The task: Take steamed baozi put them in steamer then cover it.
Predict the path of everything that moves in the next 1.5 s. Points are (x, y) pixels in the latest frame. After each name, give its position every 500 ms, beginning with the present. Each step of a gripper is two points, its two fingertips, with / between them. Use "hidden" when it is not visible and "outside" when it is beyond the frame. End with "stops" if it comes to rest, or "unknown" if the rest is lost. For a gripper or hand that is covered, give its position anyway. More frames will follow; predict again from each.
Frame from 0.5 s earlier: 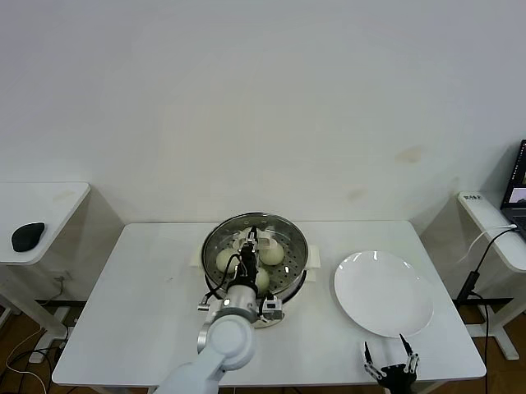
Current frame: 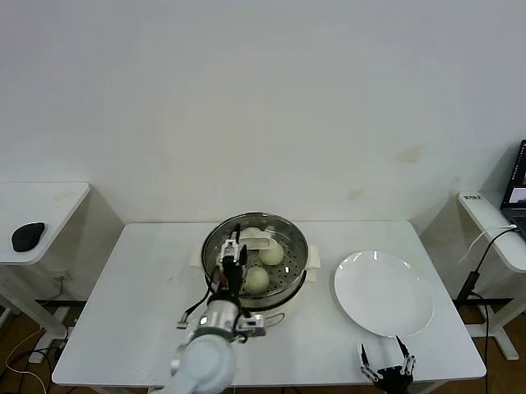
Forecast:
robot's left gripper: (240, 225)/(246, 243) (183, 250)/(214, 270) (126, 294)/(169, 297) (108, 324)/(149, 323)
robot's right gripper: (396, 337)/(363, 344) (395, 334)/(361, 342) (388, 328)/(355, 337) (383, 325)/(349, 333)

